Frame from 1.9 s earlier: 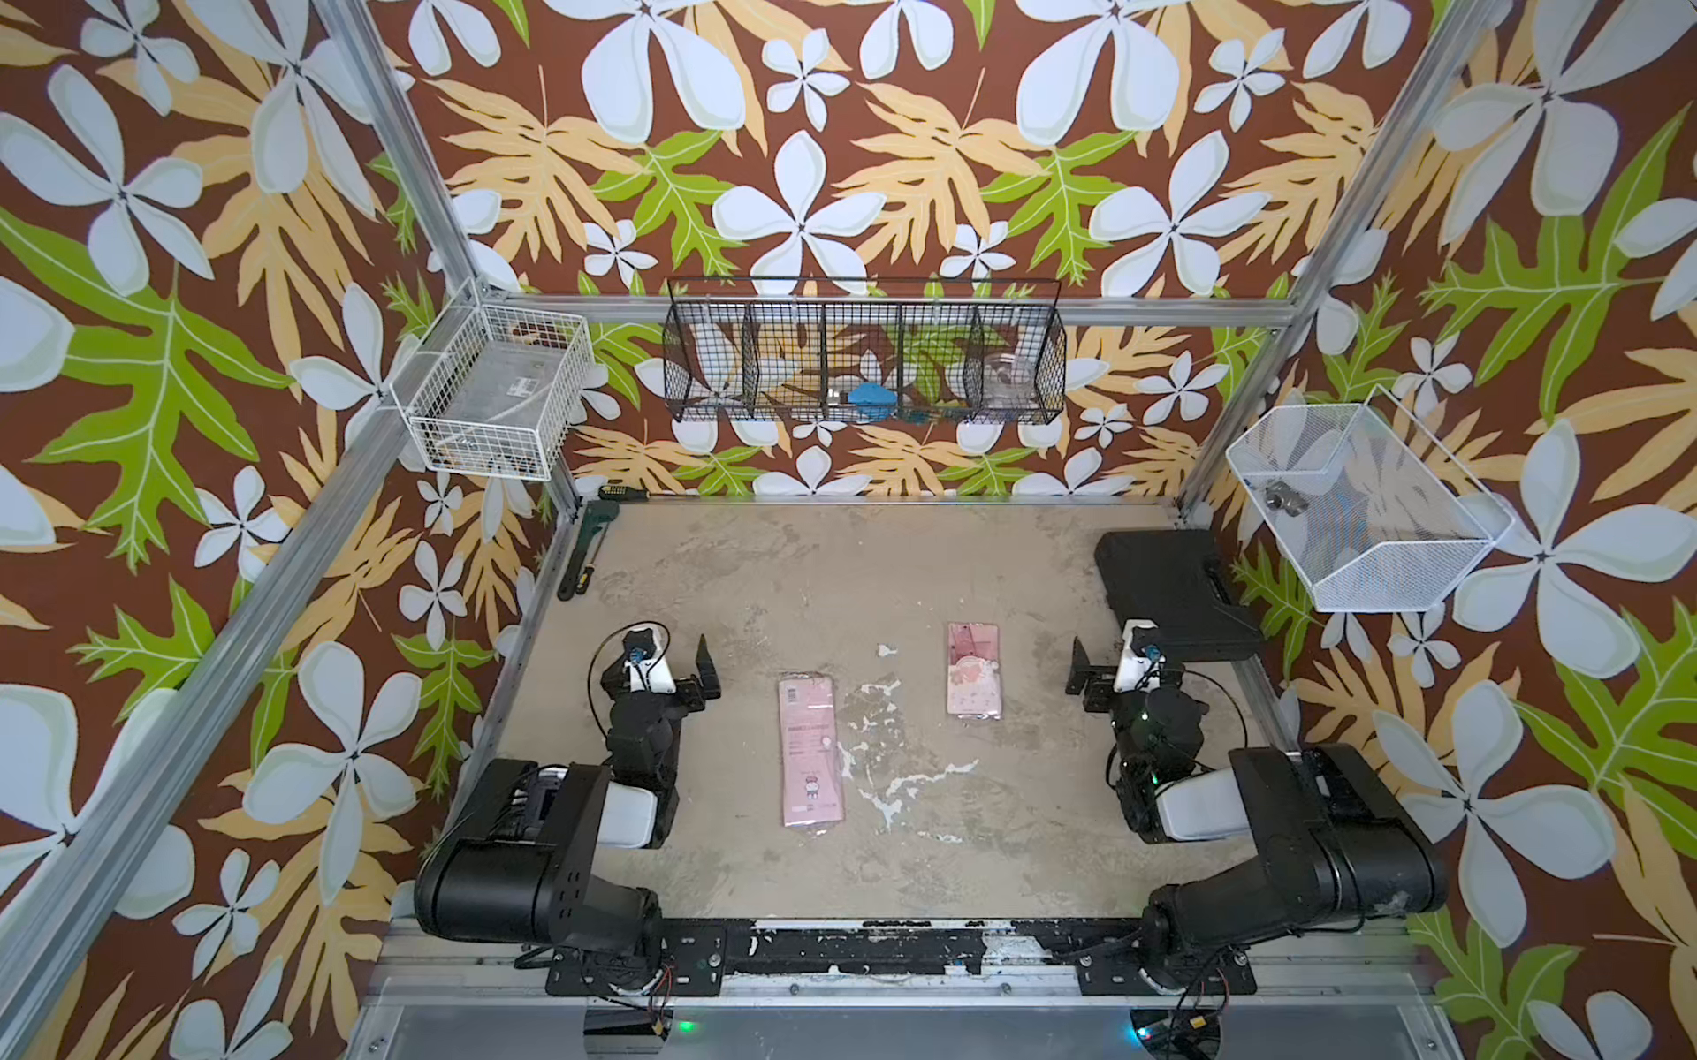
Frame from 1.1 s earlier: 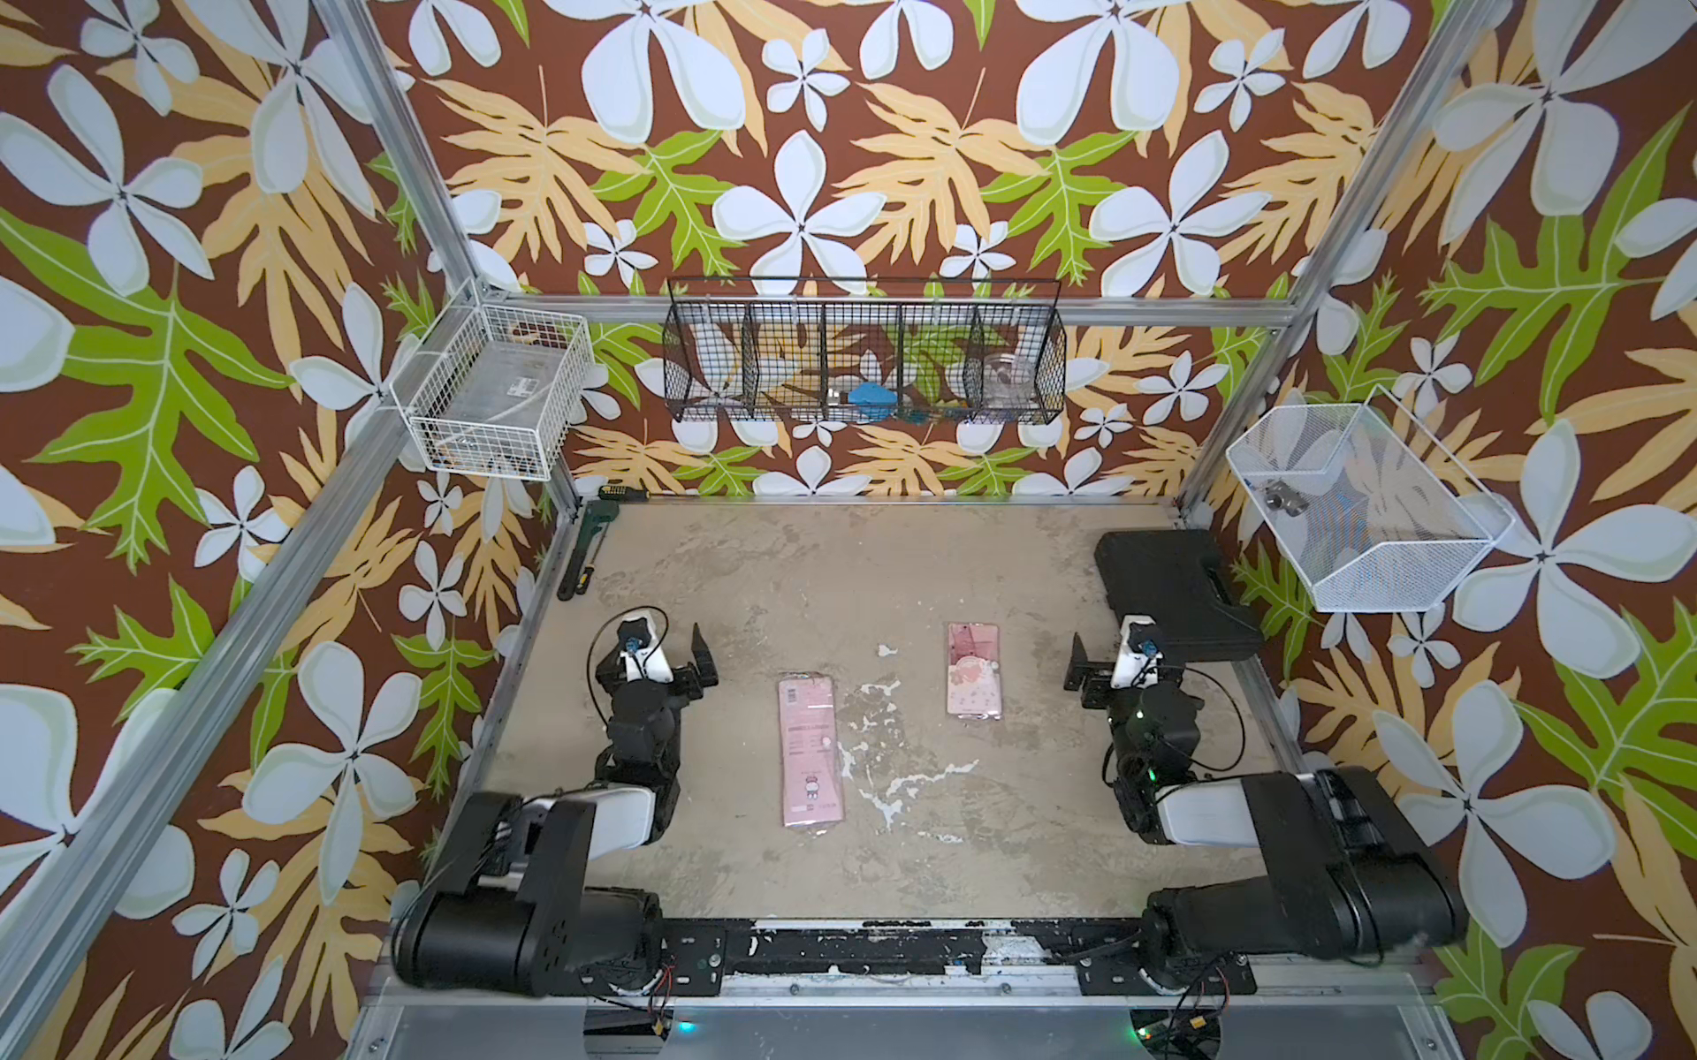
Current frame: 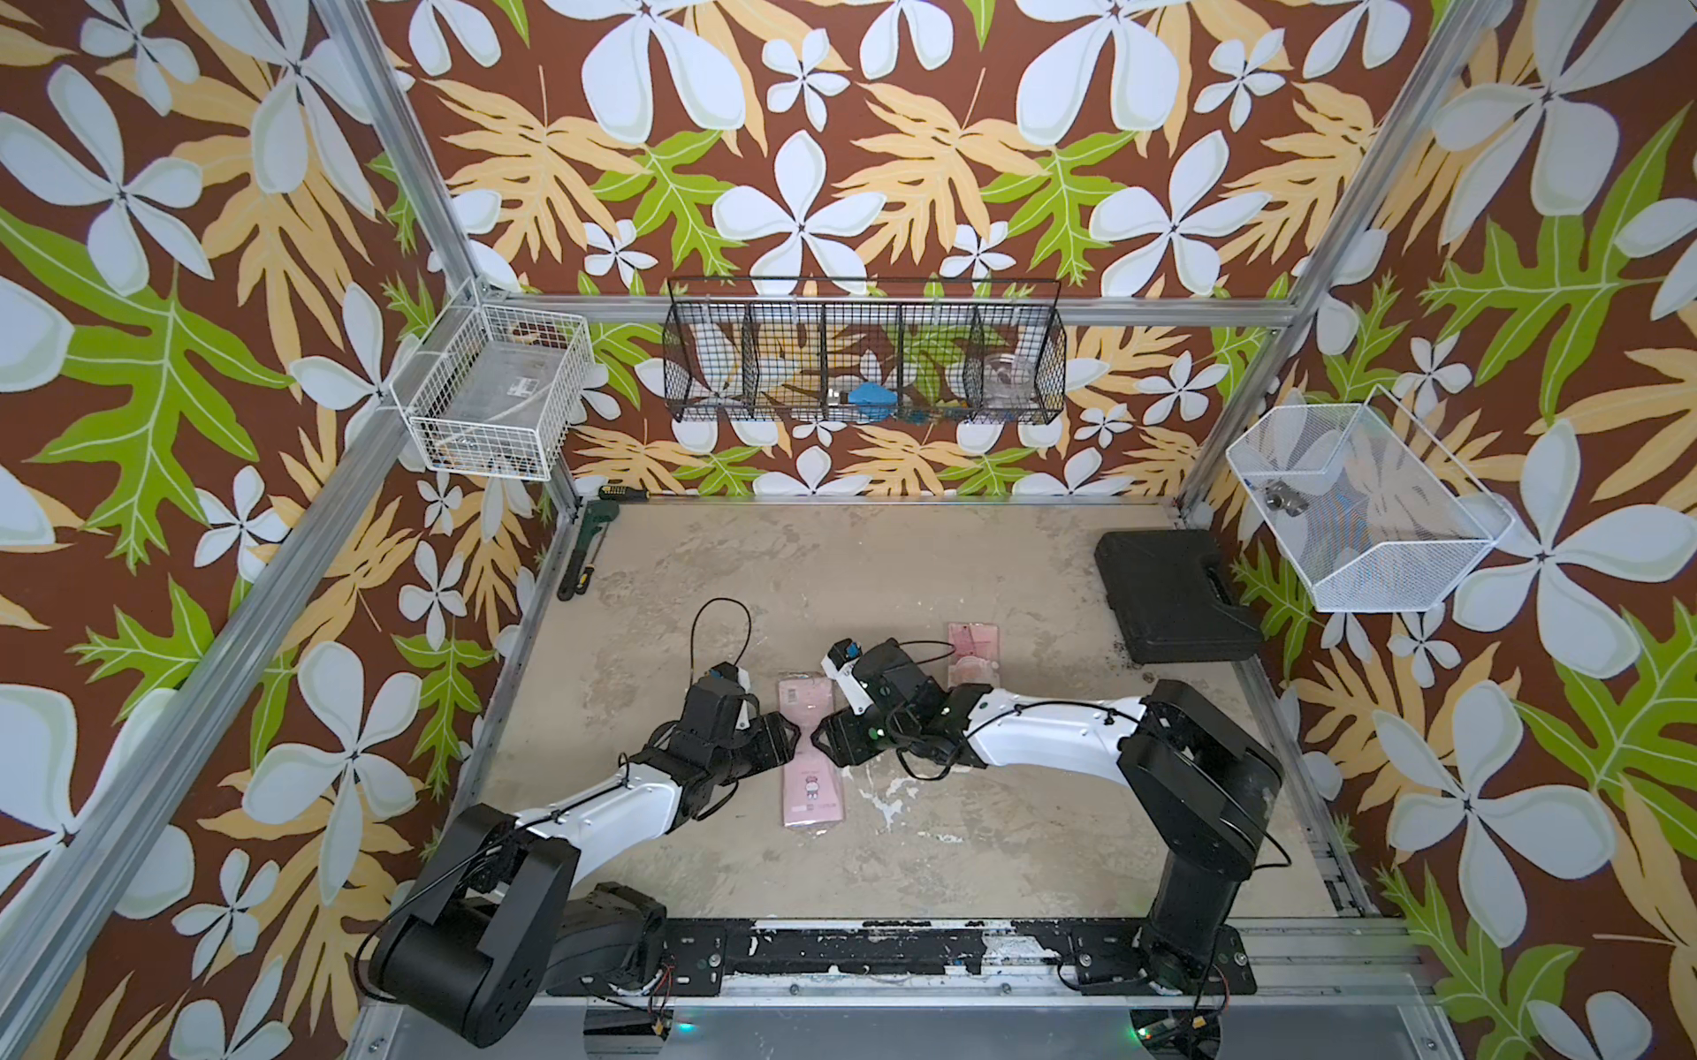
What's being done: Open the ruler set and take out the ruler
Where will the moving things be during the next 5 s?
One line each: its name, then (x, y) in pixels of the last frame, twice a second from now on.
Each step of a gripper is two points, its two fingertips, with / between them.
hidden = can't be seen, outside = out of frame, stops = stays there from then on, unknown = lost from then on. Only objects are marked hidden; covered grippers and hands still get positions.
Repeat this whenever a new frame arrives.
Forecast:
pink ruler set pouch: (809, 750) (801, 753) (806, 724) (810, 704) (813, 695) (819, 692) (823, 695) (823, 703) stops
robot's left gripper: (767, 746)/(799, 734) (763, 748)/(795, 737) (769, 728)/(802, 719) (813, 695)/(818, 694) stops
robot's right gripper: (813, 741)/(844, 725) (817, 747)/(821, 744) (835, 716)/(839, 715) (829, 700)/(832, 699) (840, 693)/(843, 692) (846, 690)/(848, 688) (856, 690)/(858, 689) (877, 701)/(877, 701) (841, 705)/(860, 691) stops

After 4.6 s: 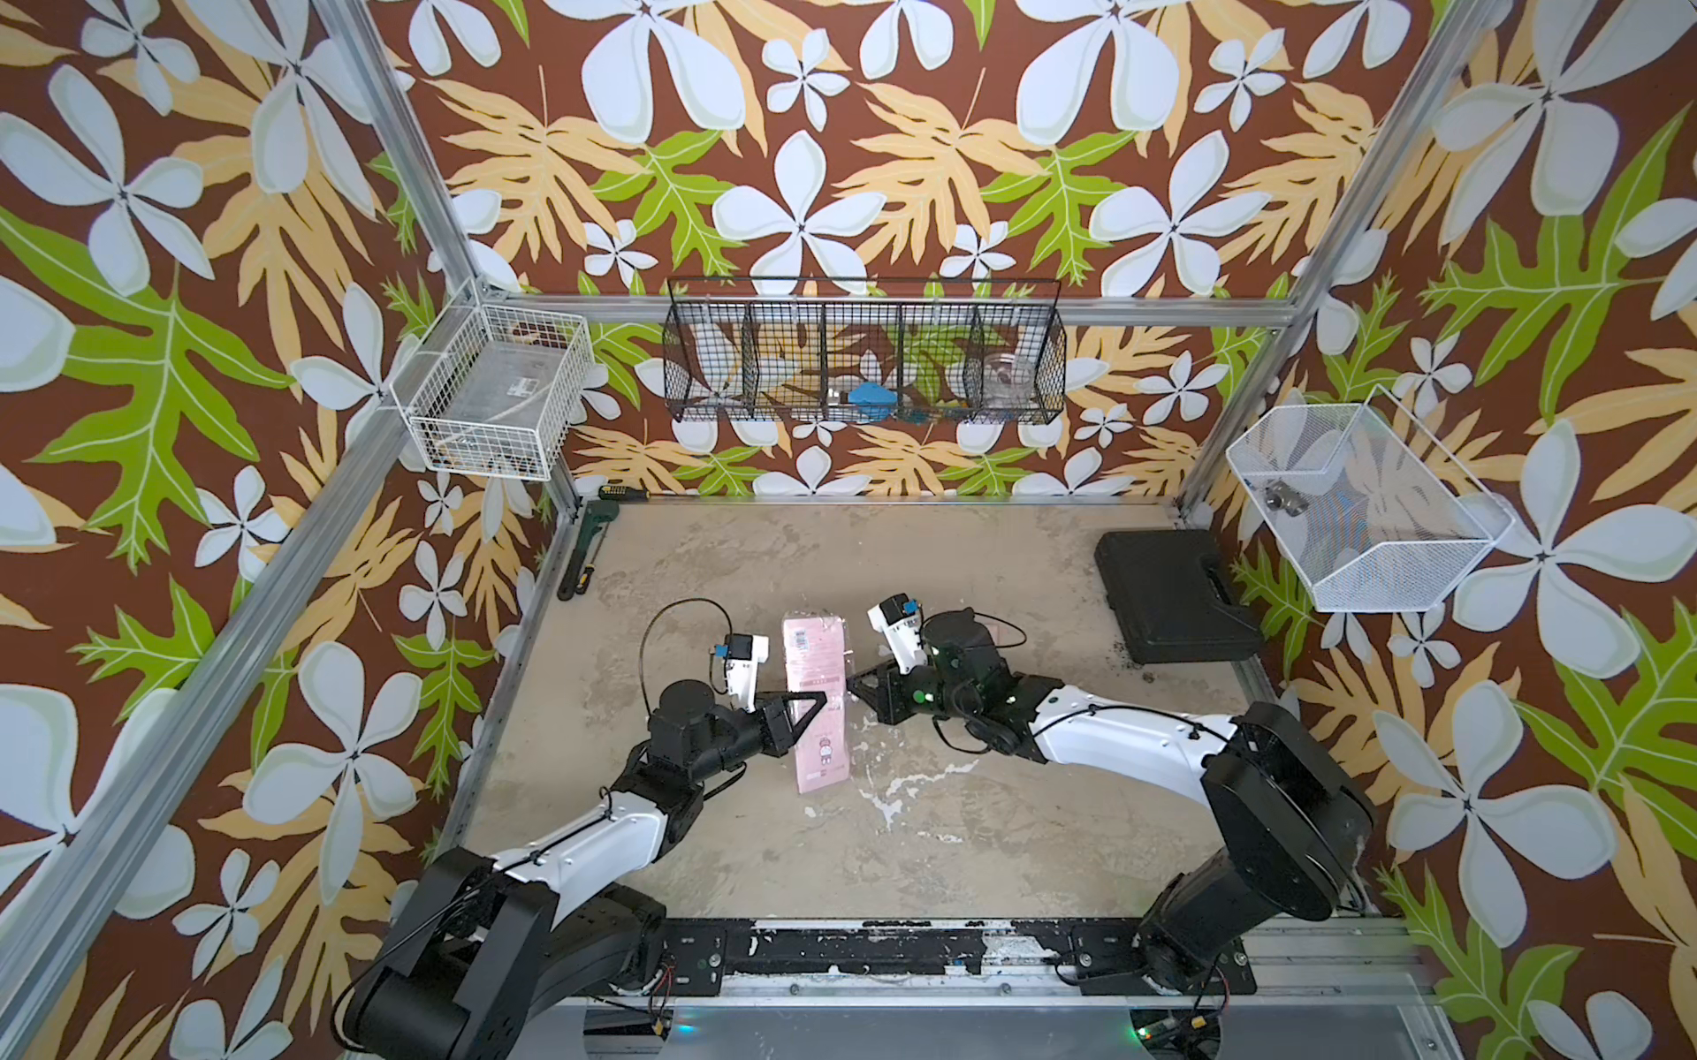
pink ruler set pouch: (817, 705) (829, 710) (841, 714) (850, 717) (843, 710) (831, 709) (826, 716) stops
robot's left gripper: (820, 697)/(823, 697) (820, 696)/(823, 697) (808, 694)/(826, 694) (786, 696)/(818, 691) (823, 710)/(846, 710) (820, 704)/(822, 704) (806, 700)/(809, 700) (816, 710)/(819, 710) stops
robot's right gripper: (846, 684)/(851, 682) (846, 694)/(848, 692) (856, 703)/(857, 703) (854, 717)/(854, 716) (850, 709)/(851, 709) (850, 702)/(851, 702) (840, 703)/(841, 703) (854, 696)/(864, 694) (840, 707)/(847, 704) (845, 732)/(852, 728) (844, 741)/(850, 738)

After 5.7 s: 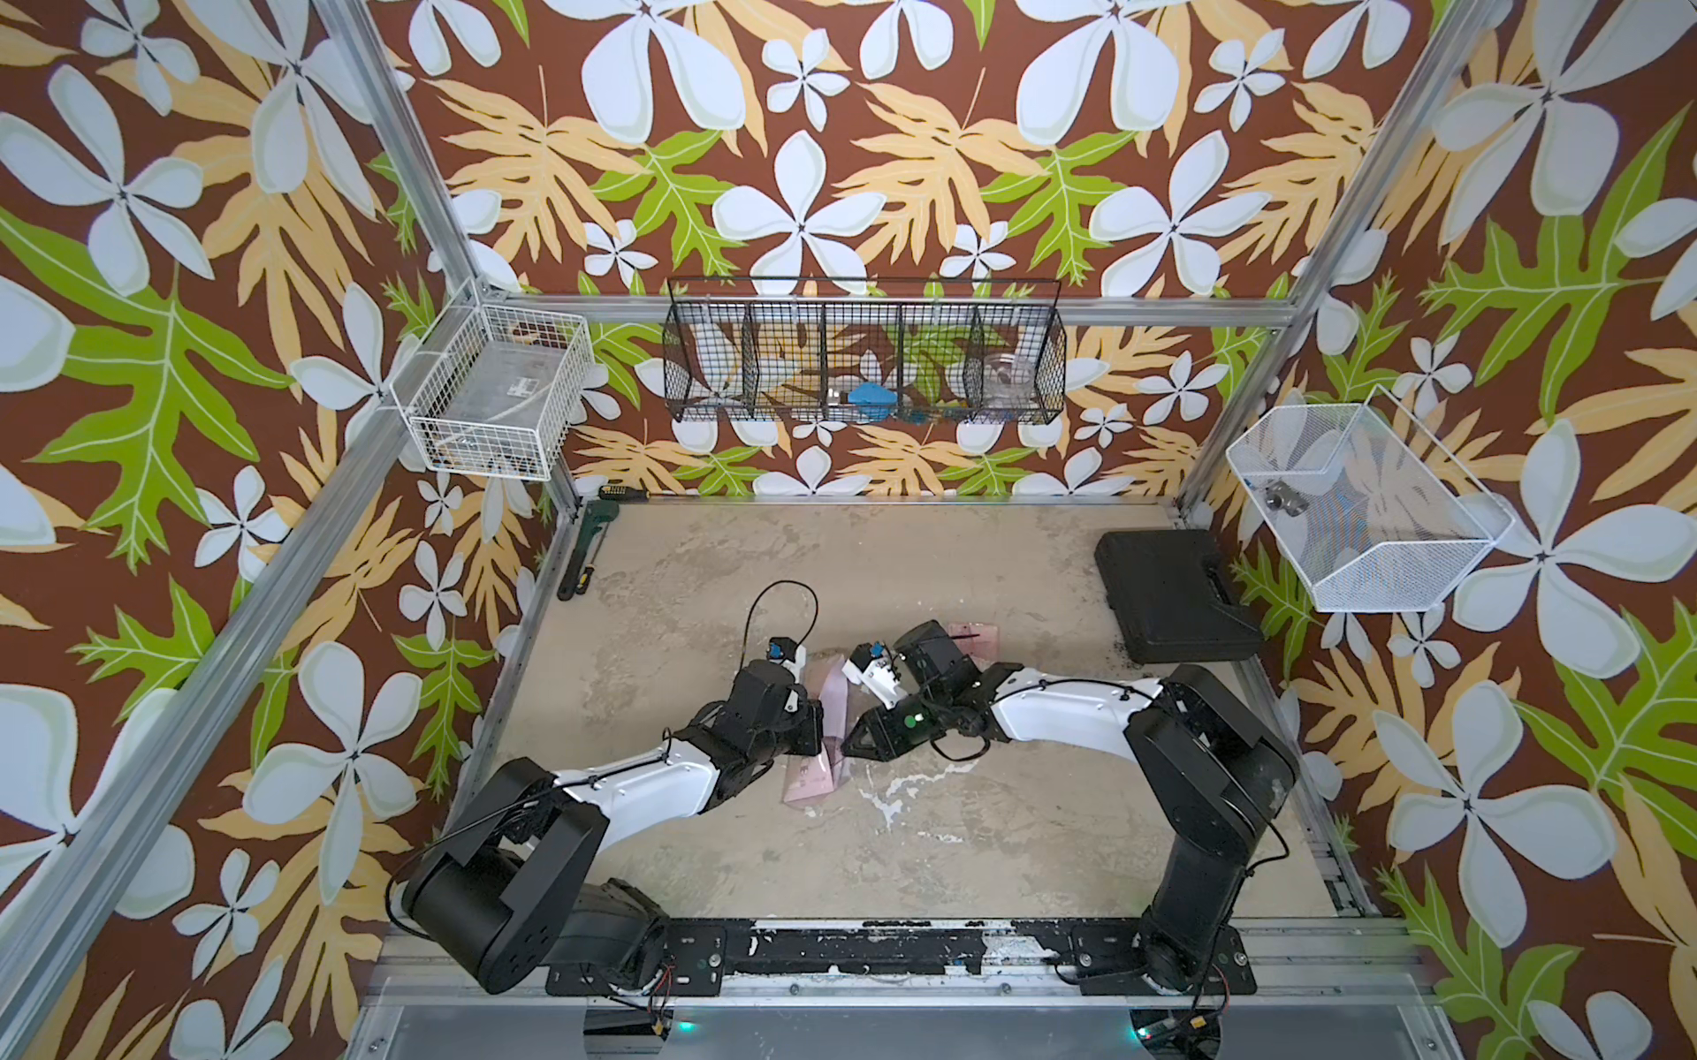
translucent pink protractor: hidden hidden (843, 715) (866, 677) (885, 636) (876, 641) stops
robot's right gripper: (843, 752)/(851, 748) (843, 754)/(846, 752) (848, 739)/(848, 739) (895, 659)/(895, 659) (907, 637)/(907, 637) (903, 649)/(903, 649) (898, 627)/(915, 632) (830, 711)/(832, 710) (814, 726)/(819, 725) stops

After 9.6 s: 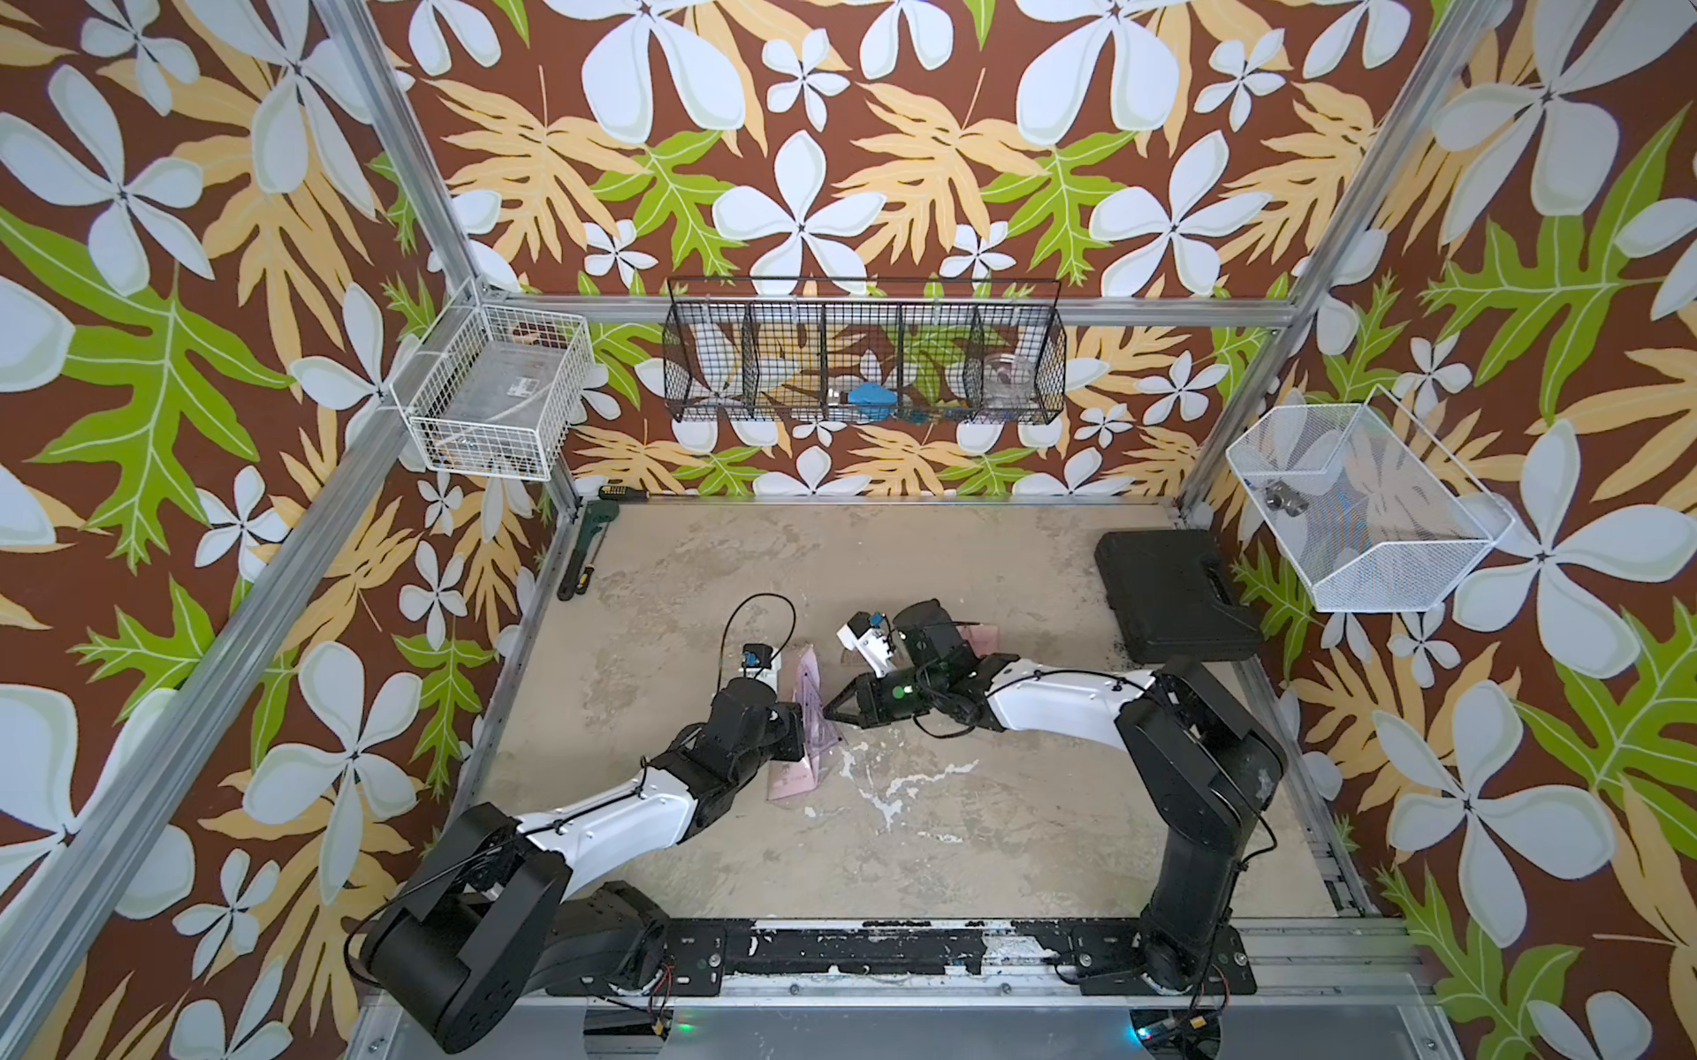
pink ruler set pouch: (796, 721) (786, 721) (775, 722) (770, 725) (769, 726) (765, 725) (761, 723) (761, 723) (772, 721) (788, 717) (796, 714)
translucent pink set square: (817, 718) (842, 688) (859, 653) (844, 644) stops
clear set square: hidden hidden (856, 653) (833, 651) (815, 657) (806, 662) (801, 665) (801, 665) hidden hidden hidden
robot's left gripper: (795, 709)/(798, 709) (789, 711)/(792, 711) (774, 709)/(777, 708) (770, 712)/(773, 712) (770, 712)/(773, 712) (767, 707)/(770, 707) (759, 708)/(762, 708) (759, 709)/(762, 709) (772, 711)/(774, 711) (785, 705)/(788, 705) (789, 706)/(792, 707)
robot's right gripper: (825, 713)/(826, 713) (847, 702)/(848, 702) (874, 648)/(875, 648) (848, 633)/(849, 633) (846, 630)/(849, 631) (824, 634)/(832, 634) (800, 638)/(814, 637) (781, 643)/(794, 642) (830, 669)/(840, 666) (790, 723)/(795, 721) (795, 713)/(803, 711)

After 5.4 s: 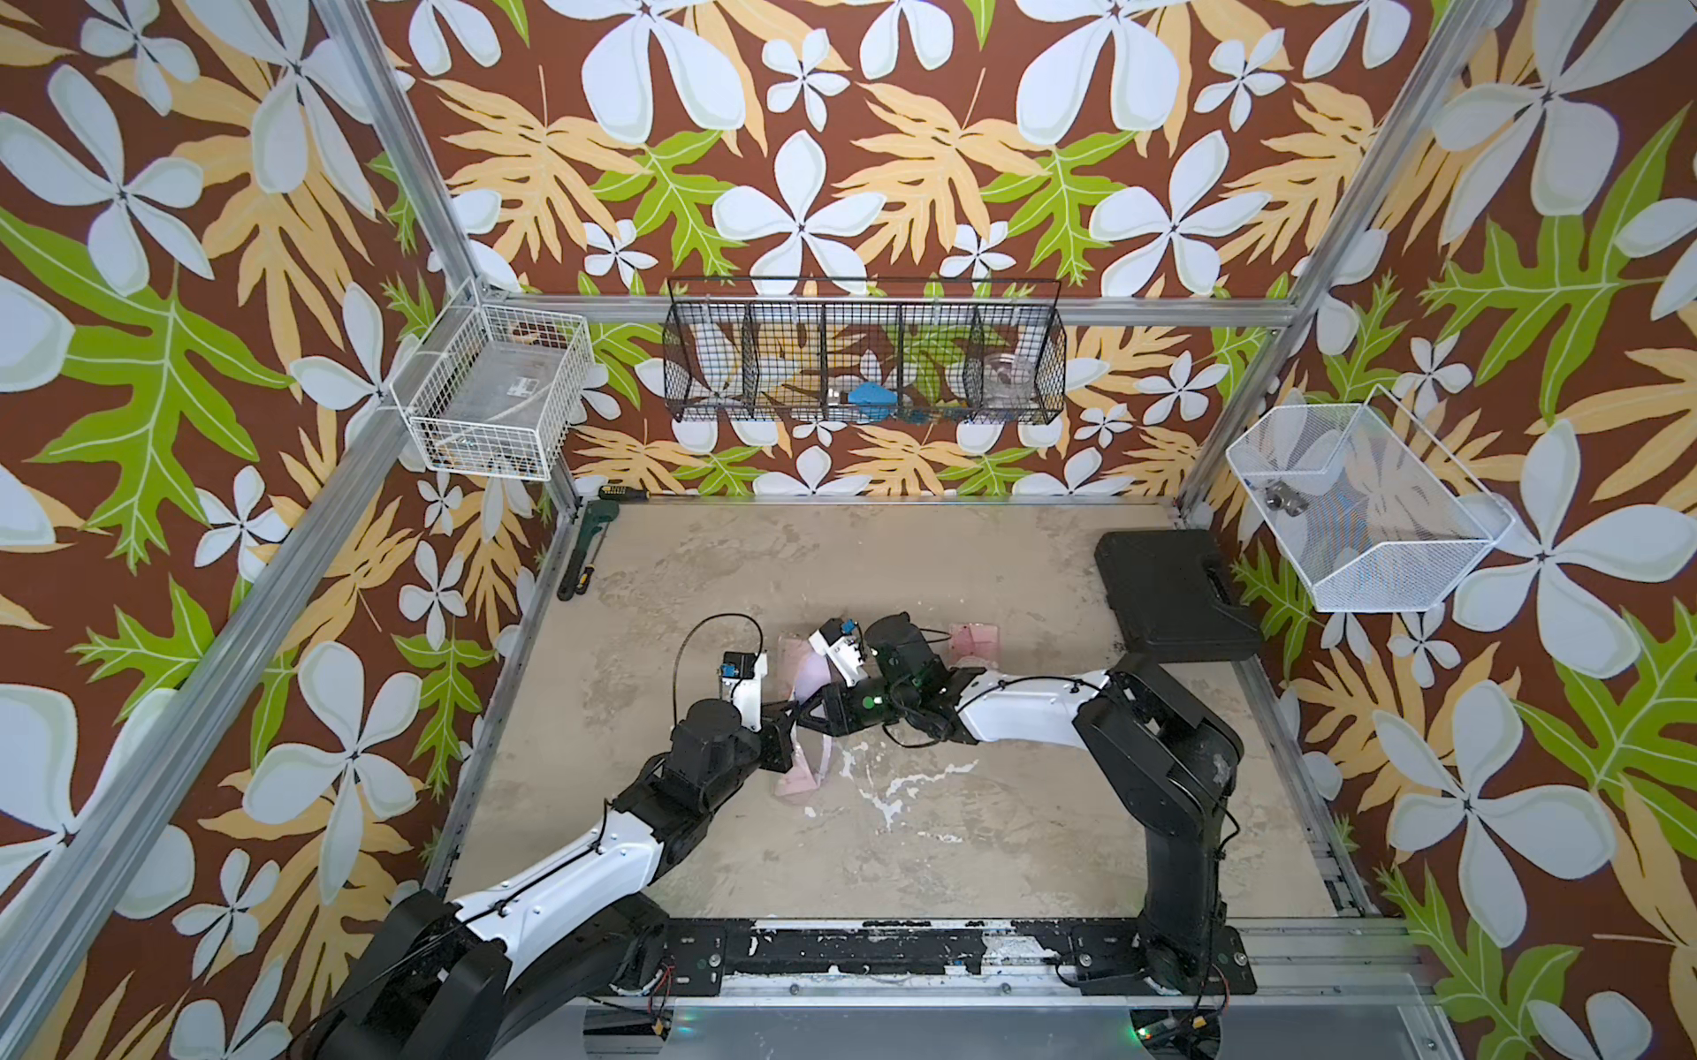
pink ruler set pouch: (798, 715) (797, 712) (785, 708) (771, 701) (749, 671) (737, 660) stops
teal straight ruler: hidden hidden hidden (808, 687) (880, 672) (889, 680) (875, 697) (862, 709) (849, 705) (836, 715) (835, 715)
robot's left gripper: (795, 705)/(798, 706) (794, 704)/(797, 704) (779, 697)/(782, 697) (765, 689)/(768, 689) (732, 666)/(735, 666) (734, 654)/(736, 655) (715, 643)/(741, 647) (697, 642)/(765, 630) (706, 684)/(769, 669) (707, 687)/(770, 673) (799, 640)/(850, 640)
robot's right gripper: (791, 720)/(799, 718) (787, 713)/(788, 712) (799, 701)/(799, 701) (815, 659)/(815, 659) (900, 630)/(901, 630) (899, 697)/(899, 697) (886, 708)/(886, 708) (881, 701)/(881, 701) (866, 699)/(866, 699) (858, 691)/(863, 709) (970, 617)/(980, 629)

